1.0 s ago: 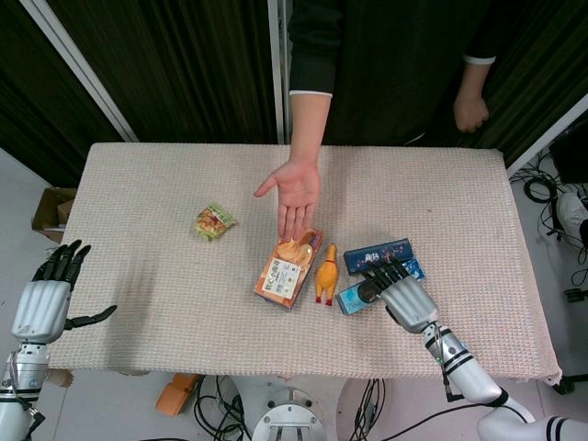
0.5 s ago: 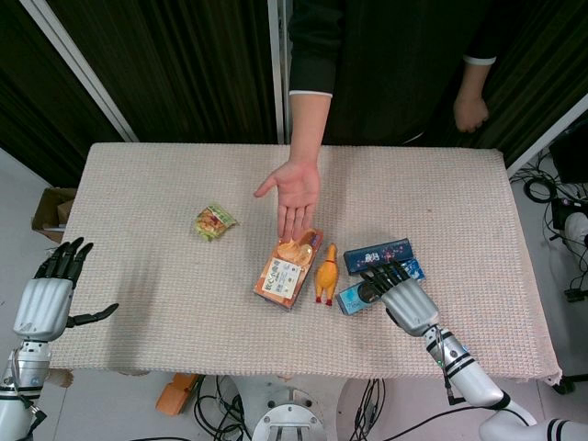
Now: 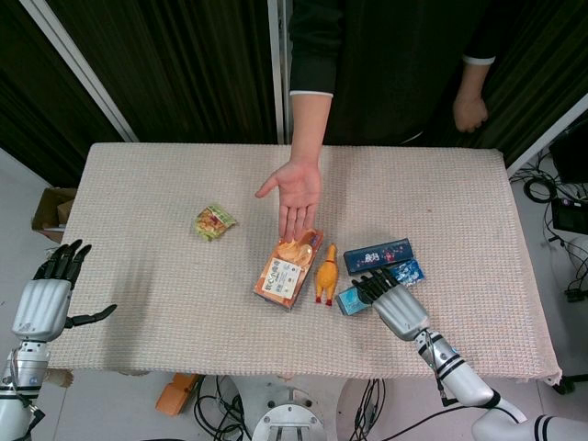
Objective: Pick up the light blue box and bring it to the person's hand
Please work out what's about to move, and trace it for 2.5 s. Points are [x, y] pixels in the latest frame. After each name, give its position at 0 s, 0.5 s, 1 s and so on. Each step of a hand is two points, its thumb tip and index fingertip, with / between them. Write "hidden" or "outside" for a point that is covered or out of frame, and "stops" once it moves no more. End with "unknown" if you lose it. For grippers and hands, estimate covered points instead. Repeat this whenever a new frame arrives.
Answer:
light blue box: [380, 286] [385, 293] [378, 261] [348, 215] [323, 208] [315, 210]
right robot hand: [379, 301]/[353, 281] [381, 305]/[358, 289] [372, 277]/[351, 257] [341, 234]/[320, 211] [319, 225]/[295, 198] [319, 227]/[295, 189]
human hand on the left: [255, 195]/[282, 239] [260, 200]/[286, 241] [268, 207]/[295, 244] [280, 209]/[305, 243] stops

